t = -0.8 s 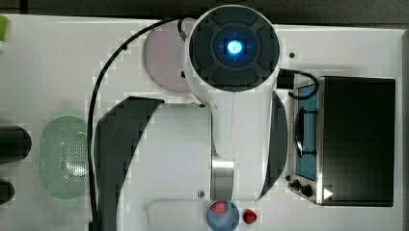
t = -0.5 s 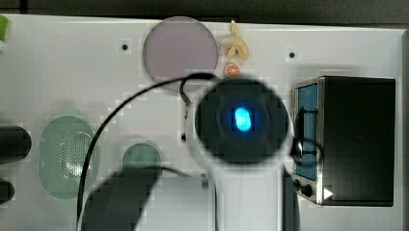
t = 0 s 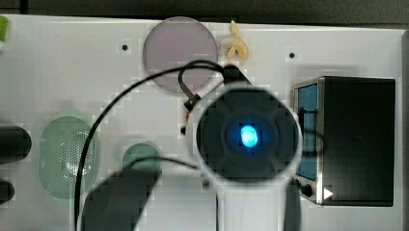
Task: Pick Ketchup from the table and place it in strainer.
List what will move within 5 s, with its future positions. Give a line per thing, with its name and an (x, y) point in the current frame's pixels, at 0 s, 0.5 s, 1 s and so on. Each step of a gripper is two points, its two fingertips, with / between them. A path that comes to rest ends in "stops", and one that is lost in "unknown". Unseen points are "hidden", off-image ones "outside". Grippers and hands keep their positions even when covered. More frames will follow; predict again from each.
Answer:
red ketchup bottle: (195, 129) hidden hidden hidden (196, 129) (200, 128) (201, 129) (203, 131) (174, 134) (141, 139) (97, 149)
gripper: (232, 149)/(201, 114) (222, 131)/(188, 119) (218, 128)/(186, 131) (219, 134)/(189, 138) (212, 137)/(185, 141) (210, 139)/(187, 142) (207, 138)/(189, 141) (215, 147)/(193, 150) (199, 135)/(174, 138) (142, 153)/(118, 155) (91, 163)/(68, 164)

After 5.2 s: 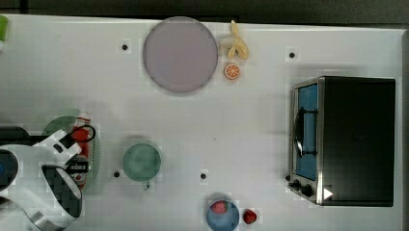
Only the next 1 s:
gripper: (80, 166)/(57, 167) (74, 166)/(49, 164) (82, 168)/(51, 165)

